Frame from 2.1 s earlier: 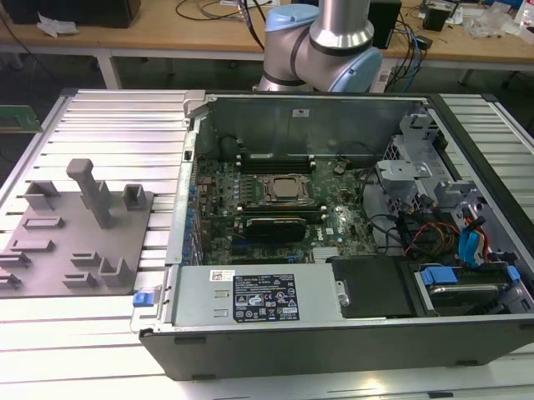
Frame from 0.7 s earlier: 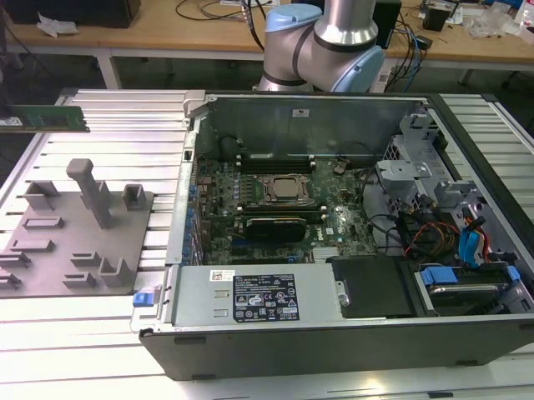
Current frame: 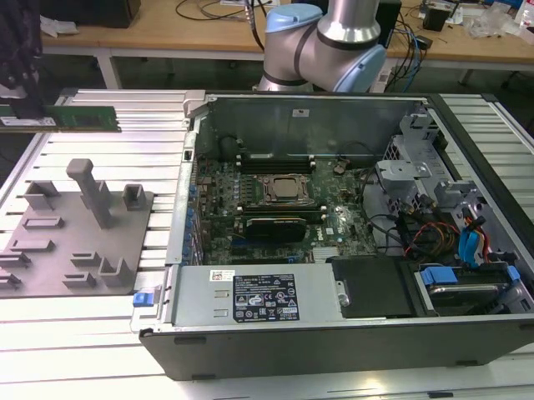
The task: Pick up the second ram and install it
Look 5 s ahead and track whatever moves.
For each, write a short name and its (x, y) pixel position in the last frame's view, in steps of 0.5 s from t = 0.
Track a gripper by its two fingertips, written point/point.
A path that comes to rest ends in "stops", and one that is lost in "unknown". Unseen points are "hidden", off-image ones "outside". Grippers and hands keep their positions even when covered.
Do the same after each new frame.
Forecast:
green RAM stick: (43, 119) (77, 119) (113, 118) (151, 119) (188, 119) (226, 121) (263, 129) (291, 138) stops
gripper: (31, 125)/(31, 125) (67, 125)/(67, 125) (110, 125)/(110, 125) (142, 125)/(142, 125) (177, 125)/(177, 125) (217, 126)/(217, 126) (261, 134)/(261, 134) (285, 144)/(285, 144) (287, 145)/(287, 145) (284, 143)/(284, 143) (282, 146)/(282, 146)

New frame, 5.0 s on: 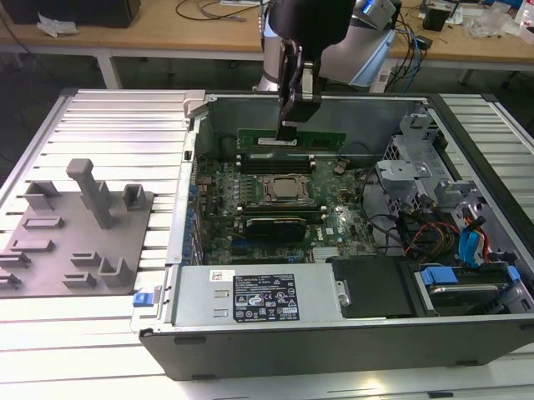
green RAM stick: (291, 140) (290, 144) (289, 149) (287, 150) (286, 151) (285, 153) (285, 155) (285, 157) (284, 159) (284, 162) (284, 164)
gripper: (282, 146)/(282, 146) (281, 151)/(281, 151) (280, 156)/(280, 156) (278, 153)/(278, 153) (277, 159)/(277, 159) (276, 164)/(276, 164) (276, 164)/(276, 164) (276, 164)/(276, 164) (276, 166)/(276, 166) (276, 168)/(276, 168) (275, 170)/(275, 170)

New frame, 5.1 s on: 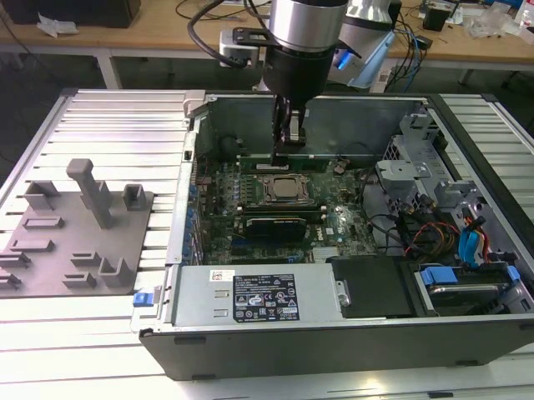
green RAM stick: (284, 165) (283, 170) (283, 177) (283, 178) (283, 180) (283, 184) (284, 189) (284, 193) (285, 197) stops
gripper: (275, 172)/(275, 172) (274, 179)/(274, 179) (274, 184)/(274, 184) (274, 185)/(274, 185) (275, 188)/(275, 188) (275, 193)/(275, 193) (275, 198)/(275, 198) (275, 202)/(275, 202) (276, 205)/(276, 205) (275, 208)/(275, 208) (275, 210)/(275, 210)

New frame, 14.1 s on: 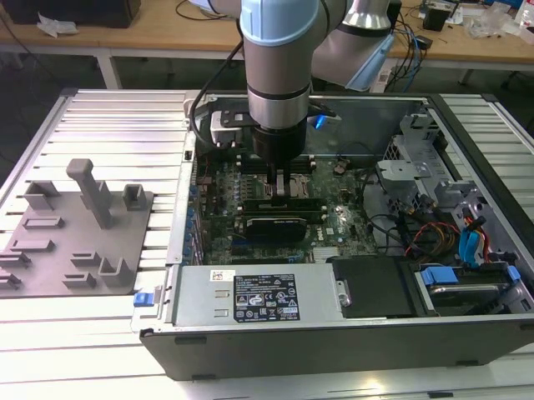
gripper: (274, 214)/(274, 214) (274, 213)/(274, 213) (274, 214)/(274, 214) (273, 216)/(273, 216) (273, 214)/(274, 218) (275, 199)/(276, 202) (276, 196)/(276, 196) (271, 196)/(271, 196) (289, 196)/(289, 196) stops

